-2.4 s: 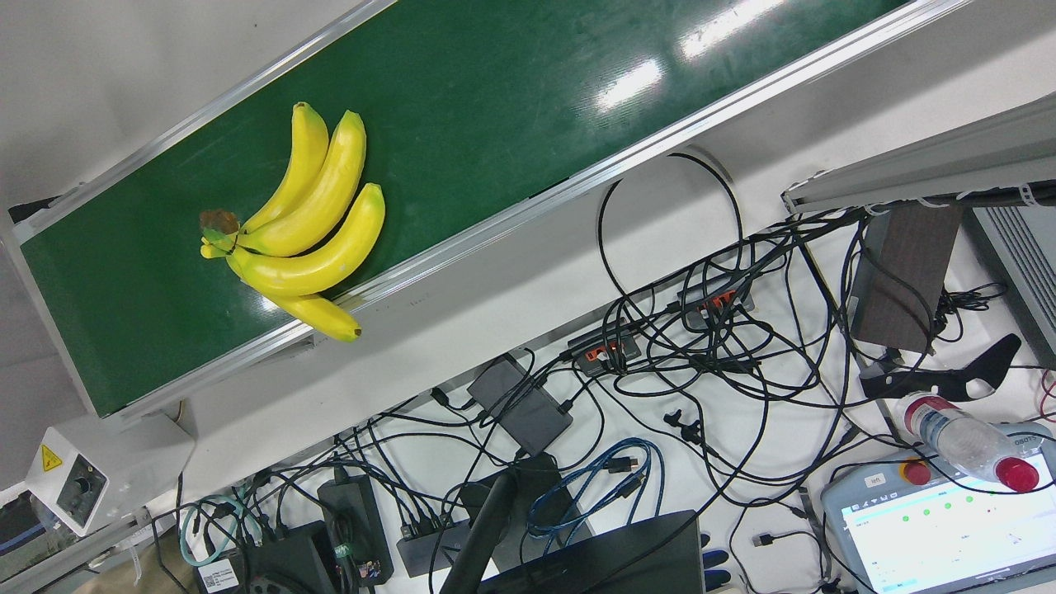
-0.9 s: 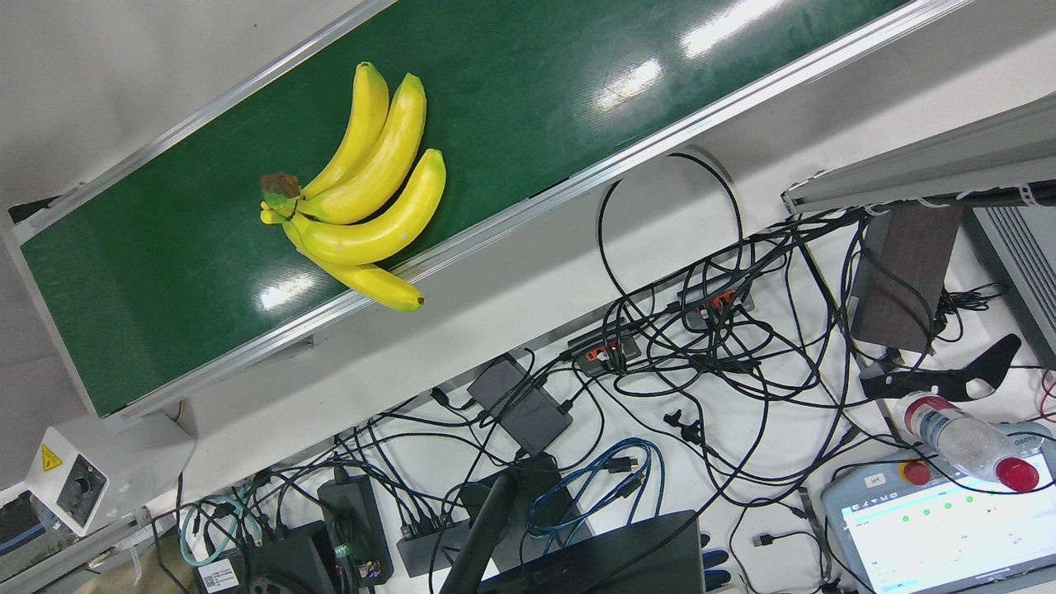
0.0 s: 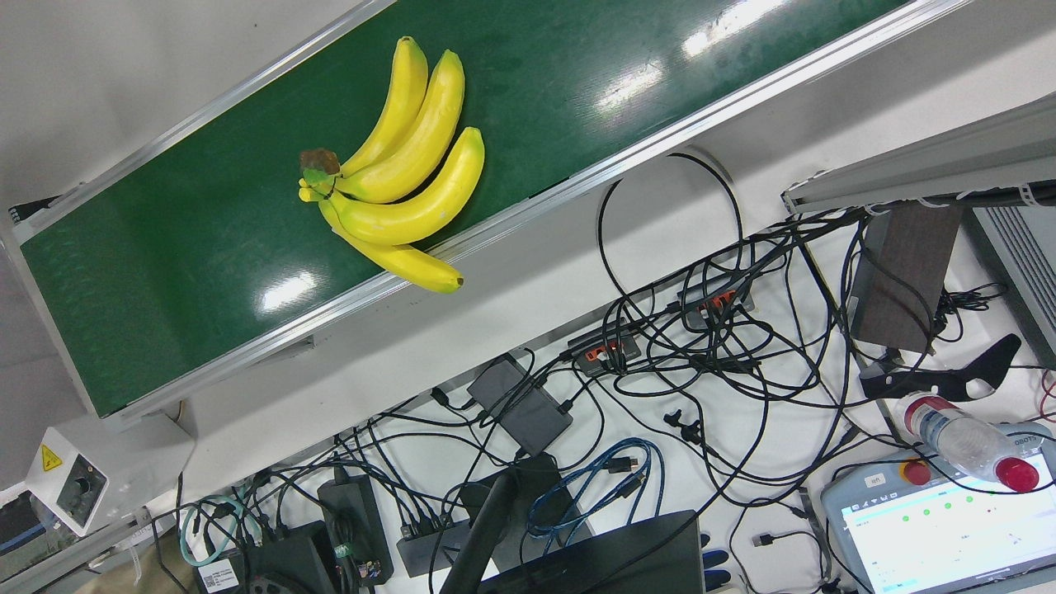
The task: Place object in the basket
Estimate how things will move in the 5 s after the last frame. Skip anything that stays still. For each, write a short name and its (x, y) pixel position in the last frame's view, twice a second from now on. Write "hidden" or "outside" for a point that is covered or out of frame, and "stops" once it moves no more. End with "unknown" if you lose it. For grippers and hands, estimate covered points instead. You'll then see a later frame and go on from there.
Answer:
yellow banana bunch: (399, 167) (421, 154) (443, 142) (466, 129) (491, 116) (516, 104) (541, 91) (567, 80) (592, 68) (618, 59) (644, 50)

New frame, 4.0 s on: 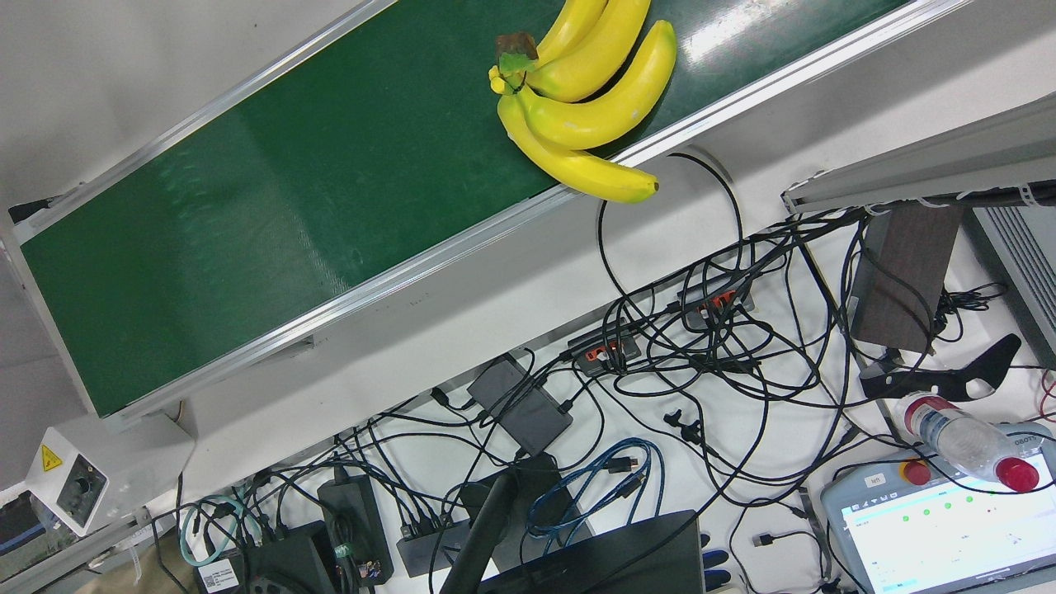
yellow banana bunch: (592, 68) (618, 59) (644, 50) (670, 41) (695, 35) (721, 29) (748, 24) (776, 20) (804, 16) (832, 13) (865, 10)

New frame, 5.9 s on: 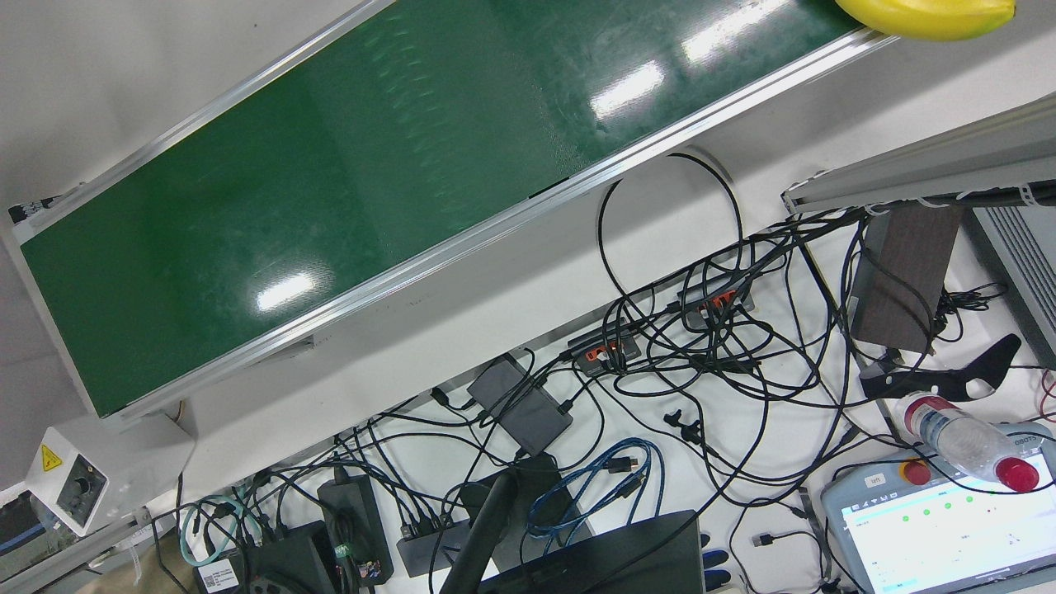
yellow banana bunch: (924, 5) (958, 3) (993, 1) (1010, 0) hidden hidden hidden hidden hidden hidden hidden

